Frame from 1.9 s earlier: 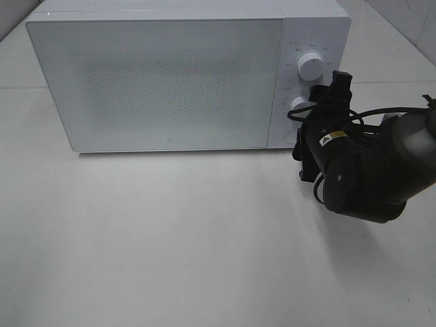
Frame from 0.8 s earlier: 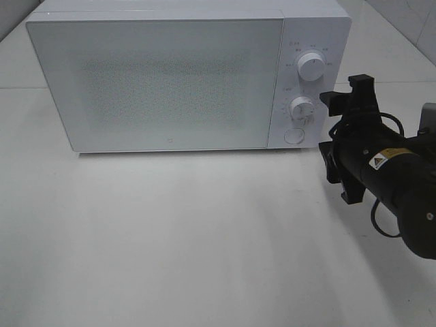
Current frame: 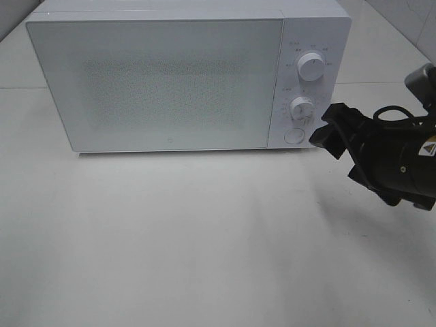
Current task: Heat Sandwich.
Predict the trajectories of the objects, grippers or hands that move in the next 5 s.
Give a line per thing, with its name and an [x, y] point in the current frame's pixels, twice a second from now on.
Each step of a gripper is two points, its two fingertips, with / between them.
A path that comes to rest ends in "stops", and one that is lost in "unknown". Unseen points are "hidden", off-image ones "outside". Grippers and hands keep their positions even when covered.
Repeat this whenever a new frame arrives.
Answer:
black robot gripper: [326, 119]/[311, 141] [345, 139]/[336, 169] [396, 160]/[389, 186] outside outside outside outside outside outside outside outside

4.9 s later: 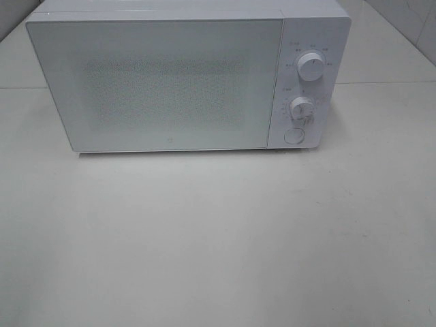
black robot gripper: outside outside [389, 66]/[387, 82] [354, 81]/[352, 105] [329, 107]/[324, 138] [303, 134]/[293, 163] [294, 146]/[280, 174] [294, 142]/[290, 166] [306, 131]/[312, 167] [317, 135]/[319, 164] [318, 146]/[317, 157]

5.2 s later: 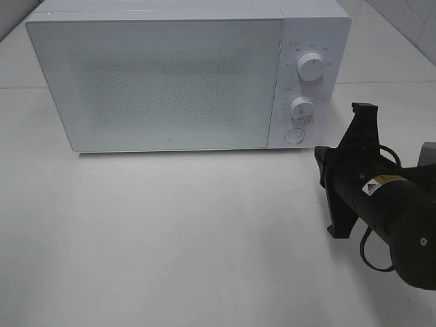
white microwave door: [161, 85] [161, 85] [161, 85] [161, 85] [161, 85] [139, 113] [117, 140] [103, 152] stops
black robot gripper: [317, 149]/[317, 155] [305, 144]/[305, 149] [298, 136]/[298, 142] [294, 131]/[294, 137] [295, 132]/[295, 138] [293, 132]/[293, 138] [291, 132]/[291, 138] [290, 131]/[290, 137] [290, 138]/[290, 143] [295, 144]/[296, 149] [300, 161]/[300, 166]

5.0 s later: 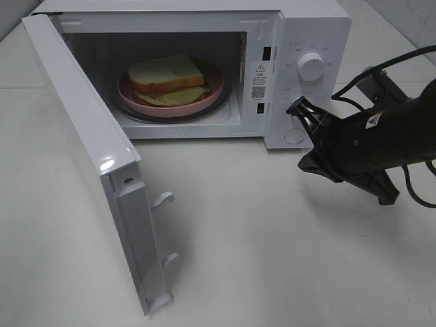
black robot gripper: [300, 161]/[300, 166] [300, 176]/[300, 183] [313, 158]/[327, 168] [327, 148]/[337, 160] [337, 162]/[339, 168] [331, 170]/[334, 175] [298, 160]/[300, 164] [250, 138]/[253, 143] [223, 125]/[225, 132] [208, 117]/[209, 127] [193, 109]/[193, 123]

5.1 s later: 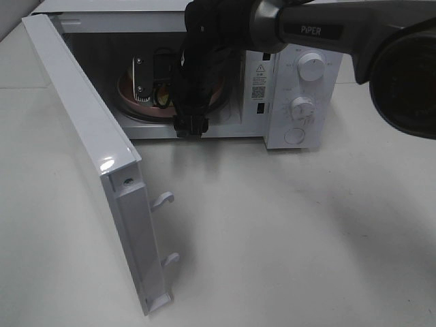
pink plate: [171, 89] [174, 89] [177, 89] [183, 91] [183, 99] [180, 101] [179, 104] [187, 105] [213, 107] [243, 116] [278, 128]
sandwich: [168, 80] [171, 81] [174, 81] [179, 84] [178, 92] [174, 94] [174, 96] [182, 97] [209, 98] [240, 106] [275, 117]
black robot gripper: [190, 108]/[190, 122] [193, 107]/[193, 119] [195, 107]/[195, 116] [204, 109]/[204, 117] [210, 115]/[208, 124] [217, 117]/[215, 126] [224, 118]/[221, 128] [239, 118]/[235, 128] [270, 120]/[267, 131] [306, 130]/[302, 141] [345, 142]/[341, 155]

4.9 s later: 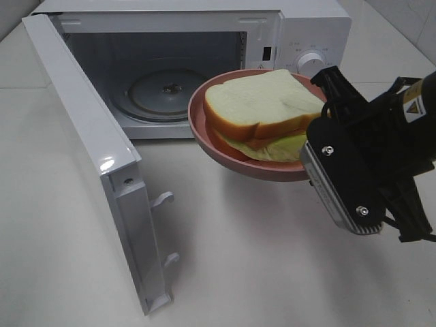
pink plate: [266, 125] [323, 139] [380, 150] [425, 148] [435, 156] [435, 174] hidden hidden [435, 192] stops
sandwich: [264, 114] [319, 128] [376, 139] [422, 138] [435, 134] hidden hidden hidden [435, 181] stops
black robot gripper: [334, 139]/[330, 151] [391, 156]/[388, 169] [435, 170]/[435, 183] [435, 171]/[435, 185] [435, 182]/[435, 195] [435, 193]/[435, 204] [434, 182]/[432, 192] [427, 178]/[421, 189] [418, 188]/[410, 199] [415, 195]/[407, 206] [416, 198]/[407, 209]

